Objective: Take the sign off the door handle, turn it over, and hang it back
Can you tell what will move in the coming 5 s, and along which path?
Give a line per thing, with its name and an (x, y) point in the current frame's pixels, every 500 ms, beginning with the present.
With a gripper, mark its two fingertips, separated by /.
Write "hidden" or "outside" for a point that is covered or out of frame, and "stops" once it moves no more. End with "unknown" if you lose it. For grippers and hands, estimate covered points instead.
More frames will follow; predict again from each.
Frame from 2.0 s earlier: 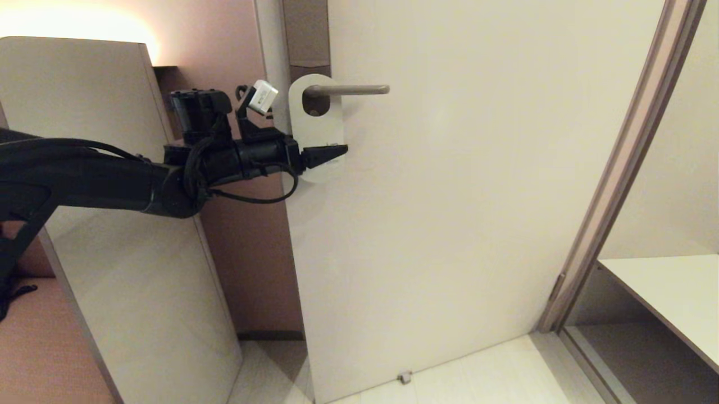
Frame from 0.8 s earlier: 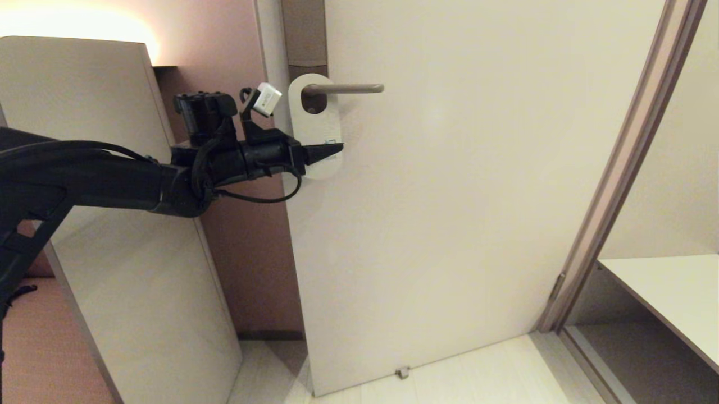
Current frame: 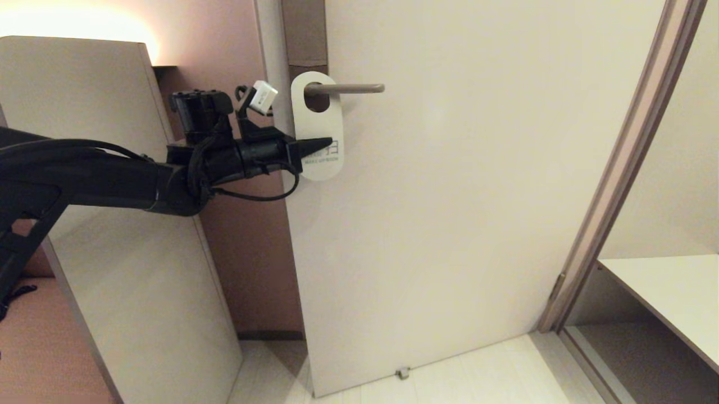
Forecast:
white door hanger sign: (318, 128) (318, 128) (319, 129) (323, 130) (324, 127) (327, 125) (334, 124) (339, 123) (345, 125) (346, 124) (353, 120)
robot's left gripper: (329, 143)/(330, 143) (330, 143)/(331, 144) (333, 144)/(334, 144) (337, 147)/(338, 147) (332, 142)/(333, 142) (337, 141)/(338, 141) (342, 141)/(343, 141) (344, 141)/(346, 141) (351, 143)/(352, 144) (353, 144)/(354, 145) (363, 140)/(364, 140)

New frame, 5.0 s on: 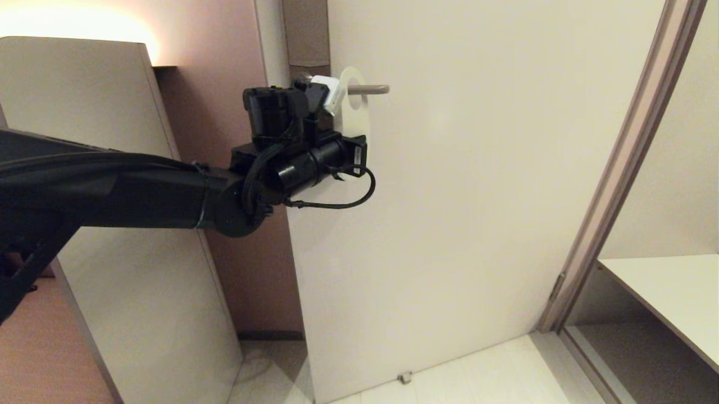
white door hanger sign: (353, 120) (358, 119) (363, 119) (366, 120) (369, 121) (379, 122) (390, 123) (406, 116) (423, 116) (425, 122) (418, 131)
robot's left gripper: (363, 140)/(364, 140) (369, 138)/(370, 138) (373, 137)/(374, 137) (375, 138)/(377, 138) (380, 140)/(382, 141) (390, 139)/(392, 139) (397, 141)/(399, 142) (409, 135)/(411, 135) (427, 142)/(428, 143) (428, 156)/(430, 157) (419, 172)/(421, 173)

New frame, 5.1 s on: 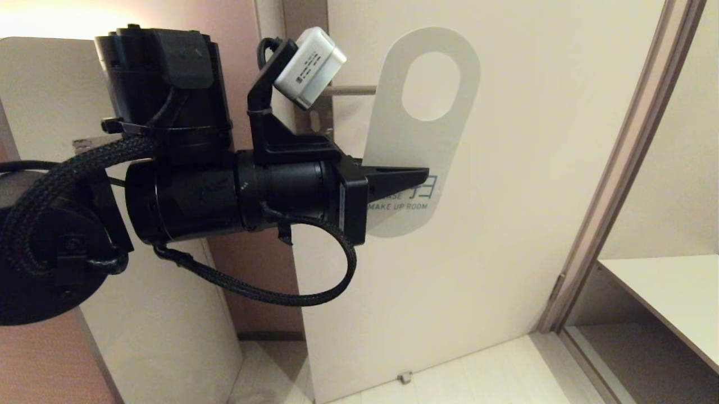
white door hanger sign: (417, 132) (434, 168) (451, 186) (463, 199) (474, 199) (480, 195) (485, 190) (492, 189) (499, 190) (506, 191) (500, 174)
robot's left gripper: (420, 176)/(421, 178) (433, 203)/(434, 204) (450, 211)/(452, 212) (464, 223)/(466, 224) (471, 223)/(472, 224) (477, 218)/(479, 219) (481, 212)/(482, 213) (496, 217)/(498, 218) (507, 215)/(508, 216) (504, 214)/(505, 215) (502, 198)/(504, 198)
robot's right gripper: outside outside outside outside outside outside (648, 343)/(658, 324) (614, 341)/(637, 302) (570, 293)/(595, 252) (532, 290)/(555, 245) (519, 288)/(535, 238)

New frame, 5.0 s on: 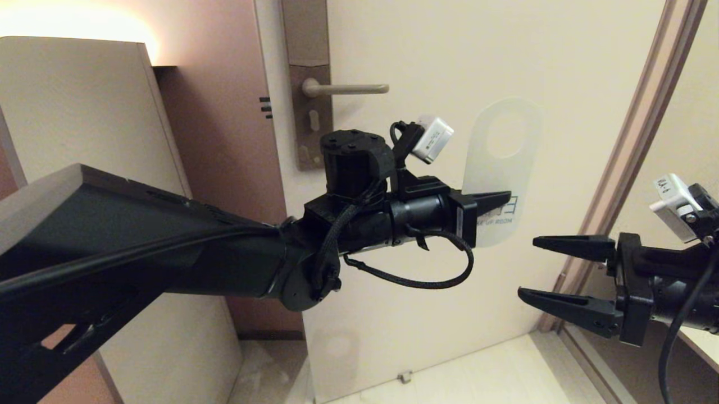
white door hanger sign: (500, 174) (514, 175) (540, 172) (540, 180) (534, 194) (532, 207) (533, 214) (536, 209) (542, 202) (538, 199) (539, 190)
robot's left gripper: (502, 198)/(504, 198) (515, 200)/(517, 201) (550, 206)/(552, 207) (542, 211)/(544, 212) (537, 221)/(539, 222) (537, 231)/(539, 232) (537, 239)/(539, 239) (539, 234)/(541, 235) (545, 229)/(547, 230) (541, 227)/(543, 228) (542, 219)/(544, 220)
robot's right gripper: (519, 288)/(535, 238) (515, 292)/(528, 236) (517, 298)/(524, 238) (515, 311)/(523, 251) (506, 283)/(518, 234) (512, 291)/(516, 236) (514, 292)/(518, 236) (513, 292)/(518, 236) (514, 290)/(518, 234) stops

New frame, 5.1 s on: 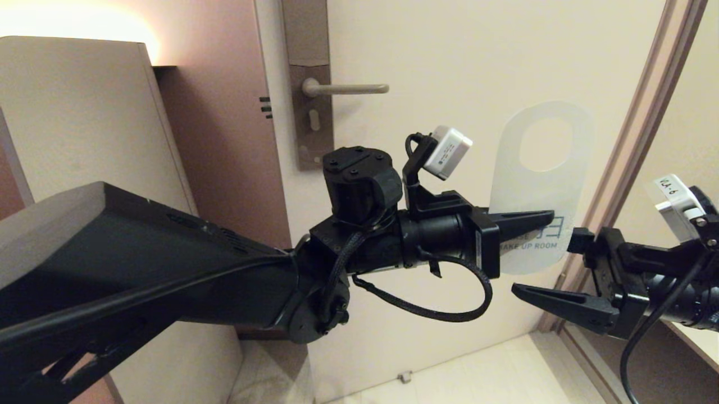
white door hanger sign: (539, 189) (540, 188) (539, 191) (538, 195) (540, 199) (539, 202) (538, 203) (536, 204) (535, 204) (537, 203) (547, 208)
robot's left gripper: (543, 218)/(545, 219) (543, 217)/(545, 218) (542, 219)/(544, 220) (541, 224)/(542, 225) (540, 225)/(542, 227) (538, 229)/(540, 231) (536, 231)/(539, 233) (517, 220)/(556, 243) (478, 216)/(524, 244) (432, 216)/(476, 243) (386, 223)/(428, 257)
robot's right gripper: (513, 285)/(518, 229) (513, 286)/(518, 230) (513, 286)/(518, 230) (510, 286)/(516, 232) (510, 269)/(513, 244) (512, 258)/(512, 256) (513, 259)/(513, 257) (513, 262)/(513, 260) (512, 262)/(512, 260) (514, 260)/(514, 259) (519, 264)/(519, 263)

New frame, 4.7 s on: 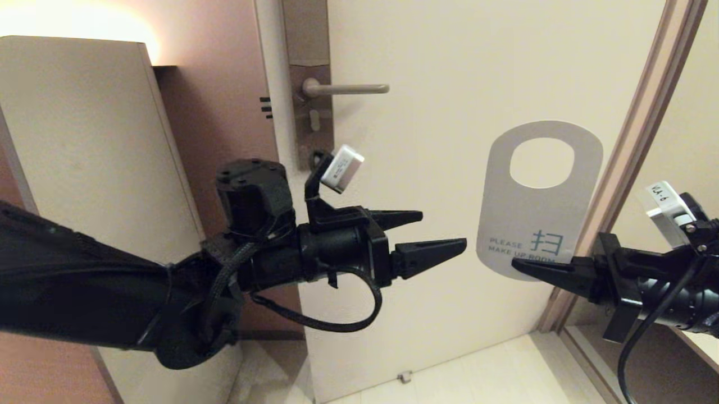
white door hanger sign: (538, 202) (552, 211) (565, 209) (560, 199) (552, 189) (542, 177) (538, 151) (532, 136) (525, 127) (515, 124) (507, 129)
robot's left gripper: (418, 218)/(461, 248) (373, 231)/(410, 267) (313, 241)/(314, 243) (190, 243)/(191, 243) (109, 286)/(111, 287) (83, 339)/(85, 339) (61, 389)/(63, 389) outside outside stops
robot's right gripper: (514, 260)/(514, 258) (523, 270)/(524, 269) (535, 266)/(535, 265) (532, 259)/(532, 257) (525, 242)/(526, 241) (521, 221)/(521, 220) (516, 195)/(516, 194) (511, 175)/(512, 174) (505, 173)/(506, 172) (498, 165)/(499, 164) (489, 172)/(490, 171)

